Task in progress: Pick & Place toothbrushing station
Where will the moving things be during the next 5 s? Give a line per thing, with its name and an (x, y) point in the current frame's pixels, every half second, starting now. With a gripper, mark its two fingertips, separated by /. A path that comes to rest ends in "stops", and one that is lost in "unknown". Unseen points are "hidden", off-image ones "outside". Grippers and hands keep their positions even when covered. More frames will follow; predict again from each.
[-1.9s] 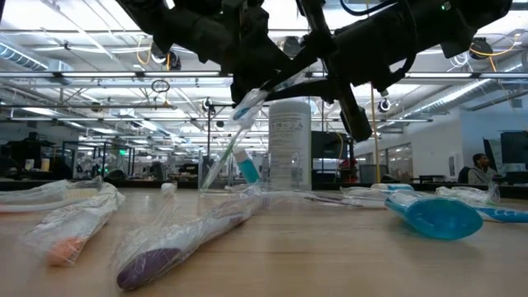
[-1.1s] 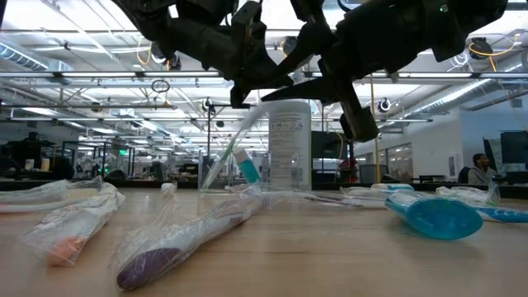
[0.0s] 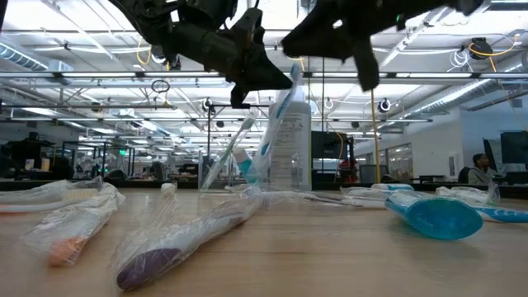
blue and white wrapped toothbrush: (275, 125) (276, 120) (278, 120) (280, 108) (284, 78) (283, 103) (282, 103) (277, 95) (272, 118) (281, 134) (295, 140)
robot's left gripper: (290, 84)/(291, 84) (294, 78)/(294, 77) (293, 81)/(293, 80) (296, 76)/(296, 75) (296, 76)/(296, 76) (287, 86)/(287, 86) (283, 70)/(283, 70) (276, 65)/(276, 65) (271, 94)/(271, 94) (270, 94)/(277, 94) (255, 110)/(265, 111)
robot's right gripper: (287, 51)/(286, 46) (311, 48)/(311, 48) (300, 54)/(300, 54) (300, 68)/(300, 68) (301, 73)/(301, 73) (305, 70)/(305, 70) (315, 67)/(315, 67) stops

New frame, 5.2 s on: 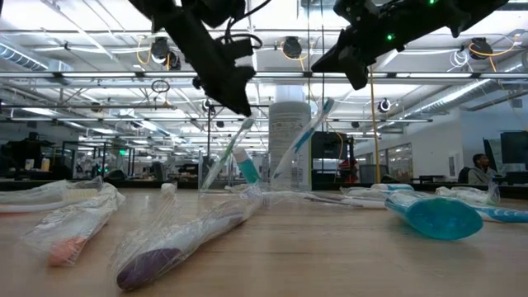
pink wrapped toothbrush: (168, 190) (168, 190) (168, 190) (170, 189) (176, 183) (187, 170) (204, 150) (225, 125) (234, 115) (224, 127) (214, 139)
robot's left gripper: (242, 112)/(250, 114) (174, 132)/(175, 135) (179, 173)/(168, 179) (177, 184)/(164, 190) (175, 198)/(165, 202) (179, 187)/(177, 188) (253, 71)/(253, 72) (254, 46)/(255, 46) (243, 78)/(243, 78) (224, 68)/(225, 67) (216, 103)/(218, 103)

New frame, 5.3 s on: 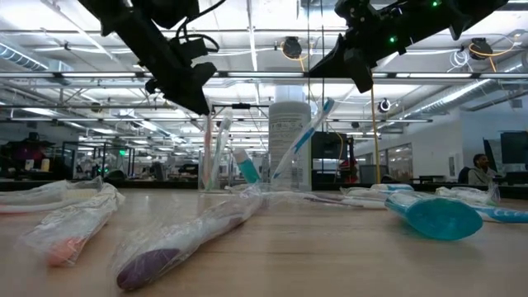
small blue mouthwash bottle: (393, 190) (393, 190) (393, 190) (393, 190) (393, 190) (397, 190) (387, 188) (382, 190) (382, 190) (390, 191) (400, 190)
robot's right gripper: (312, 73)/(312, 73) (314, 78)/(314, 78) (344, 132)/(344, 127) (366, 153)/(362, 149) (382, 183)/(376, 175) (384, 186)/(380, 180) (375, 182)/(372, 179) (353, 163)/(351, 161) (364, 174)/(359, 170) (366, 194)/(361, 188) (350, 157)/(348, 152)

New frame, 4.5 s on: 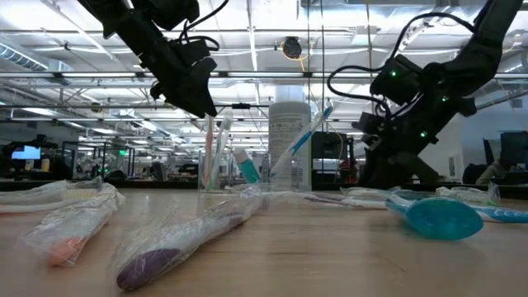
small blue mouthwash bottle: (390, 191) (400, 190) (401, 190) (401, 190) (391, 189) (385, 189) (383, 190) (336, 122) (285, 111) (261, 130) (262, 136)
robot's left gripper: (206, 116)/(216, 115) (206, 116)/(216, 115) (208, 117)/(217, 115) (213, 113)/(223, 110) (214, 112)/(223, 110) (213, 112)/(223, 110) (213, 113)/(222, 110) (221, 109)/(226, 104) (241, 73)/(241, 57) (240, 129)/(244, 115) (256, 139)/(263, 125)
robot's right gripper: (366, 194)/(361, 188) (350, 157)/(348, 152) (386, 141)/(392, 145) (415, 176)/(423, 179) (403, 178)/(412, 181) (399, 189)/(406, 190) (400, 190)/(403, 190) (353, 124)/(351, 124) (302, 121)/(296, 112) (274, 142)/(269, 131) (277, 147)/(271, 136)

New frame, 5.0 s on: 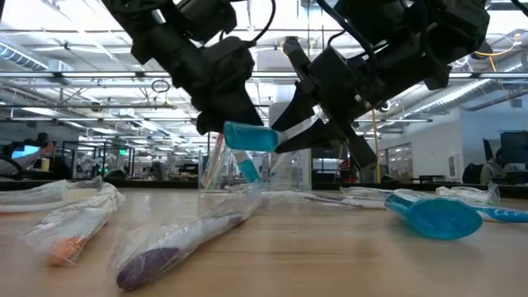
small blue mouthwash bottle: (262, 136) (257, 128) (251, 123) (251, 127) (258, 121) (262, 115) (262, 115) (263, 109) (264, 103) (266, 97) (273, 92)
robot's left gripper: (256, 139)/(263, 125) (264, 128)/(271, 112) (256, 138)/(263, 124) (261, 133)/(264, 126) (269, 126)/(273, 120) (271, 121)/(274, 116) (270, 121)/(274, 116) (276, 100)/(280, 94) (269, 99)/(275, 97) (279, 95)/(285, 92) (286, 88)/(290, 84)
robot's right gripper: (277, 147)/(271, 136) (269, 135)/(265, 123) (273, 133)/(269, 121) (272, 131)/(268, 119) (282, 127)/(280, 115) (289, 120)/(288, 109) (295, 116)/(295, 105) (311, 106)/(311, 95) (295, 110)/(297, 99) (290, 116)/(293, 110) (294, 95)/(295, 94)

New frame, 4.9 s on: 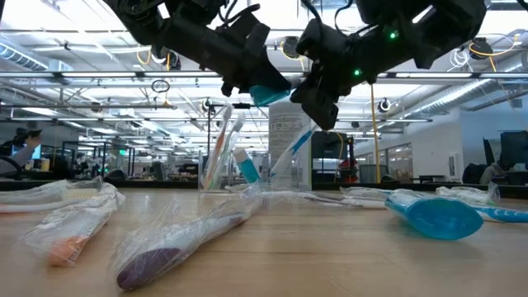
small blue mouthwash bottle: (273, 92) (273, 92) (263, 132) (254, 173) (250, 190) (251, 190) (255, 190) (258, 190) stops
robot's left gripper: (285, 89)/(289, 86) (286, 91)/(290, 87) (284, 95)/(289, 91) (274, 116)/(274, 116) (227, 155)/(229, 155) (223, 177)/(227, 180) (236, 177)/(234, 180) (251, 169)/(256, 166) (238, 193)/(246, 197) (239, 195)/(244, 197) (242, 192)/(254, 195)
robot's right gripper: (295, 97)/(296, 95) (290, 97)/(291, 96) (288, 94)/(289, 94) (294, 102)/(294, 102) (282, 127)/(282, 127) (287, 145)/(287, 145) (292, 150)/(292, 150) stops

